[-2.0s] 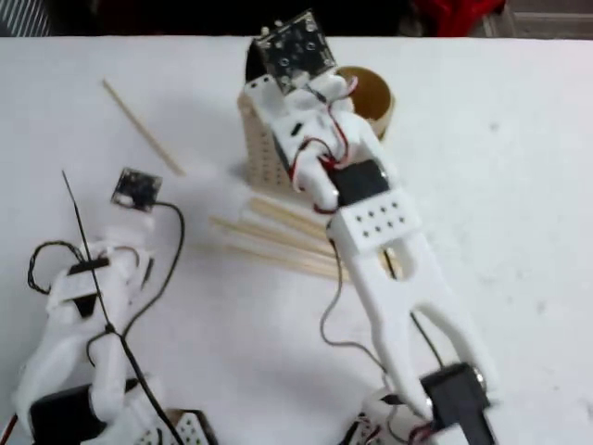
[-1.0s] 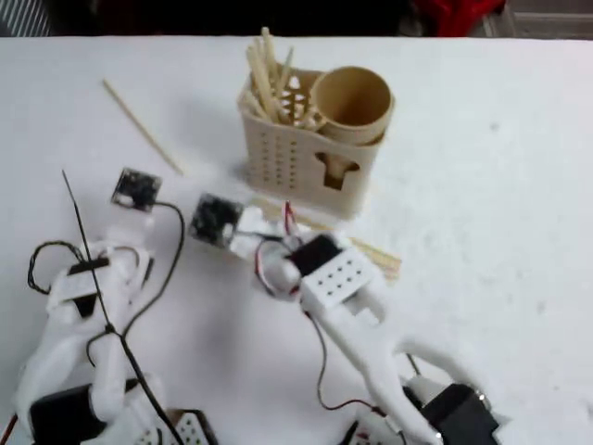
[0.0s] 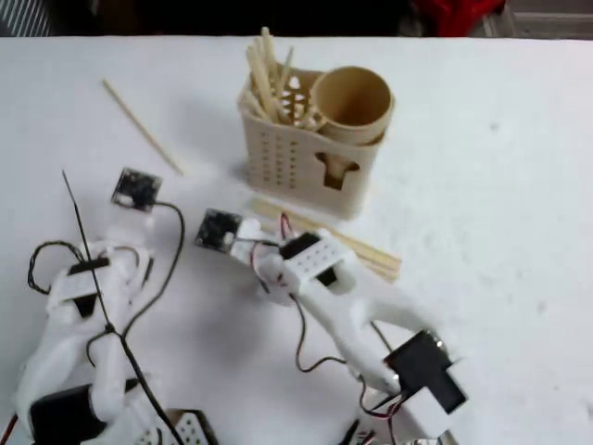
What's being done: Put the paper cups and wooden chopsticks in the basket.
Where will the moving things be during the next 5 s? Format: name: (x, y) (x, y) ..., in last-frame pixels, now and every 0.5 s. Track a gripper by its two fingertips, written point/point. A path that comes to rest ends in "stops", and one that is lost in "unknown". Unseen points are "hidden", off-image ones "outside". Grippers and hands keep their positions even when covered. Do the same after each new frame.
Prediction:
wooden chopstick: (274, 259) (277, 258) (277, 260) (275, 243) (272, 211) (264, 132) (264, 52) (269, 49) (277, 84) (293, 121) (293, 125)
right gripper: (282, 276)/(289, 260) (286, 268)/(291, 255) (286, 266)/(289, 258) (285, 252)/(288, 246) (285, 227)/(290, 221) (275, 156)/(282, 152) (260, 57)/(269, 54) (260, 40)/(269, 38) (276, 93)/(289, 87) (283, 168)/(299, 157) (259, 265)/(270, 248)

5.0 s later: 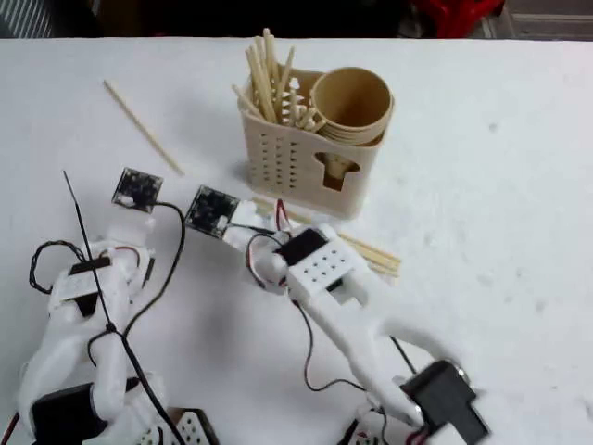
wooden chopstick: hidden hidden hidden hidden (294, 260) hidden hidden hidden (289, 278) (278, 230) (259, 150)
right gripper: (259, 265)/(270, 248) (268, 273)/(276, 256) (270, 266)/(277, 249) (274, 262)/(280, 250) (280, 264)/(285, 255) (272, 277)/(276, 267) (268, 280)/(274, 268) (264, 284)/(271, 269) (267, 282)/(272, 271) (263, 230)/(267, 224) (252, 149)/(259, 143)

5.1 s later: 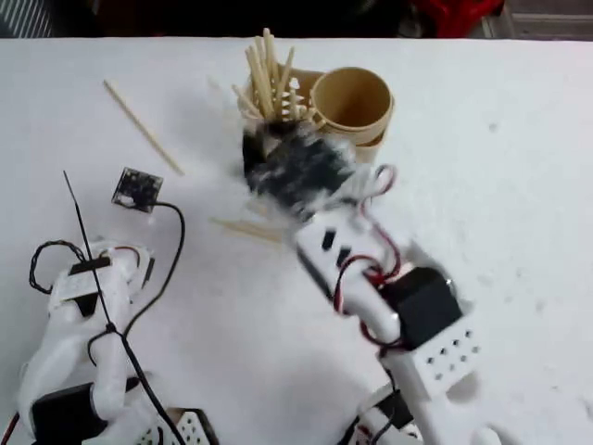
wooden chopstick: (255, 134) hidden hidden hidden hidden (293, 134) (293, 134) (293, 134) hidden hidden hidden
wooden chopstick: (285, 243) (285, 243) (285, 243) (285, 243) hidden hidden hidden (273, 241) (252, 119) (257, 76) (260, 51)
right gripper: (249, 133)/(258, 127) (251, 127)/(264, 120) (254, 122)/(270, 113) (256, 117)/(276, 106) (265, 188)/(279, 174) (275, 259)/(283, 242) (276, 258)/(279, 251) (273, 245)/(277, 238) (251, 125)/(259, 120) (243, 56)/(253, 52) (247, 21)/(260, 16)

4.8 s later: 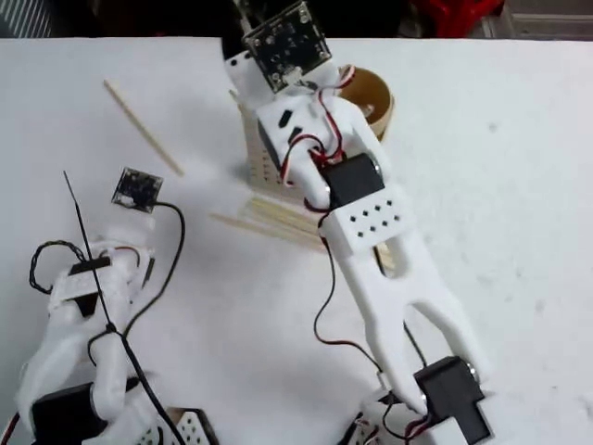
beige plastic basket: (313, 144) (313, 144) (313, 144) (312, 144) (310, 149) (307, 134) (306, 122) stops
stack of brown paper cups: (350, 109) (350, 109) (350, 109) (350, 112) (351, 120) (347, 97) (343, 83) stops
wooden chopstick: hidden hidden (293, 125) (293, 127) (291, 139) (290, 117) (289, 105) (289, 103) hidden (289, 103) (289, 103)
wooden chopstick: hidden hidden (293, 134) (293, 135) (293, 147) (293, 126) (292, 113) (292, 111) hidden (292, 111) (292, 111)
wooden chopstick: (260, 51) hidden (296, 128) (296, 129) (296, 141) (295, 119) (294, 105) (294, 104) hidden (294, 104) (294, 104)
right gripper: (238, 15)/(248, 11) (261, 31)/(278, 23) (374, 75)/(398, 71) (362, 117)/(394, 115) (362, 136)/(385, 136) (363, 108)/(380, 109) (357, 92)/(375, 94) (385, 53)/(408, 53) (304, 121)/(324, 110) (265, 236)/(279, 218) (270, 255)/(281, 237)

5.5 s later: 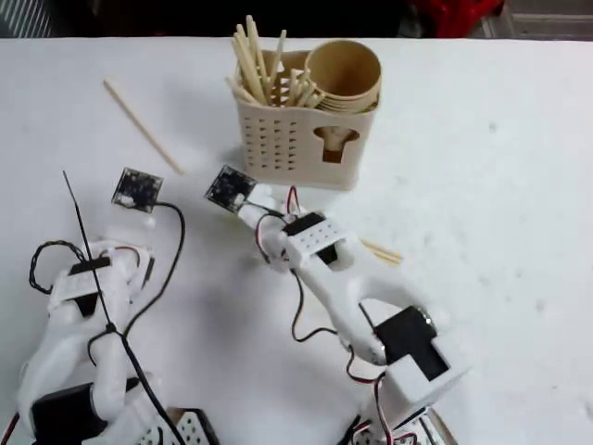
wooden chopstick: (290, 239) (282, 256) (287, 261) hidden hidden hidden hidden hidden (290, 109) stops
right gripper: (283, 248)/(291, 232) (278, 259)/(280, 252) (273, 243)/(277, 235) (259, 143)/(265, 138) (246, 44)/(254, 40) (252, 50)/(265, 44) (273, 125)/(291, 117) (289, 181)/(305, 170) (302, 225)/(312, 210) (301, 250)/(310, 235) (297, 264)/(306, 249)

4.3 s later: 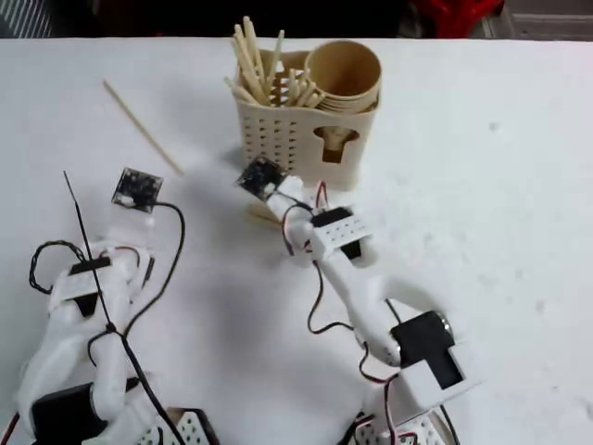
wooden chopstick: (319, 243) hidden hidden (307, 265) (286, 261) (249, 128) (263, 57) hidden hidden hidden (292, 100)
right gripper: (303, 245)/(311, 230) (299, 259)/(308, 243) (296, 269)/(305, 254) (295, 271)/(301, 259) (280, 262)/(284, 256) (252, 142)/(260, 137) (245, 31)/(254, 27) (257, 6)/(267, 3) (259, 5)/(270, 2) (244, 16)/(268, 10) (251, 168)/(268, 154)

